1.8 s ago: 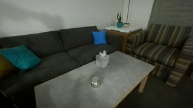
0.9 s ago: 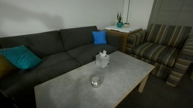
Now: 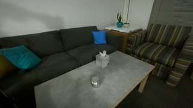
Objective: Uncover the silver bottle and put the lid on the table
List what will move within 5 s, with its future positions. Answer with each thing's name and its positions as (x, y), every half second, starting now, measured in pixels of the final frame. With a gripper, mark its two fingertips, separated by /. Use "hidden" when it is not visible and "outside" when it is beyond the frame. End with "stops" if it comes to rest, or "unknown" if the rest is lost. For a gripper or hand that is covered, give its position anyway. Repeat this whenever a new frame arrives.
gripper: outside outside (83, 13)/(62, 10) (84, 40)/(70, 32) (82, 48)/(70, 40) (84, 48)/(71, 40) (84, 55)/(72, 48) (86, 56)/(75, 50) (94, 63)/(84, 58) (98, 60)/(88, 57) (97, 65)/(89, 62)

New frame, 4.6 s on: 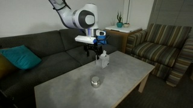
gripper: (98, 59)/(89, 56) (97, 67)/(90, 64) (100, 76)/(93, 71) (100, 77)/(93, 72) (99, 79)/(92, 75) (103, 80)/(95, 76) (100, 82)/(93, 77) (99, 82)/(92, 77) (97, 82)/(90, 77) (98, 82)/(90, 77) (98, 83)/(91, 78)

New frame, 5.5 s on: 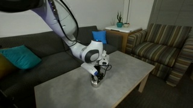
silver lid: (96, 79) (96, 79) (96, 79) (96, 78) (96, 76) (94, 74) (88, 74) (84, 74) (84, 78) (85, 82) (86, 84)
gripper: (99, 82)/(93, 77) (99, 82)/(94, 78) (99, 81)/(94, 78) (100, 80)/(94, 77) (100, 78)/(94, 75) (96, 75)/(91, 73) (90, 72)/(84, 69) (85, 77)/(79, 74) (87, 84)/(81, 81) (88, 86)/(82, 82) (90, 85)/(85, 81)

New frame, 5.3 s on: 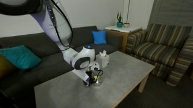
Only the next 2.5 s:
gripper: (90, 85)/(85, 81) (90, 85)/(84, 81) (91, 85)/(83, 80) (90, 85)/(83, 80) (91, 85)/(84, 80) (93, 80)/(86, 76)

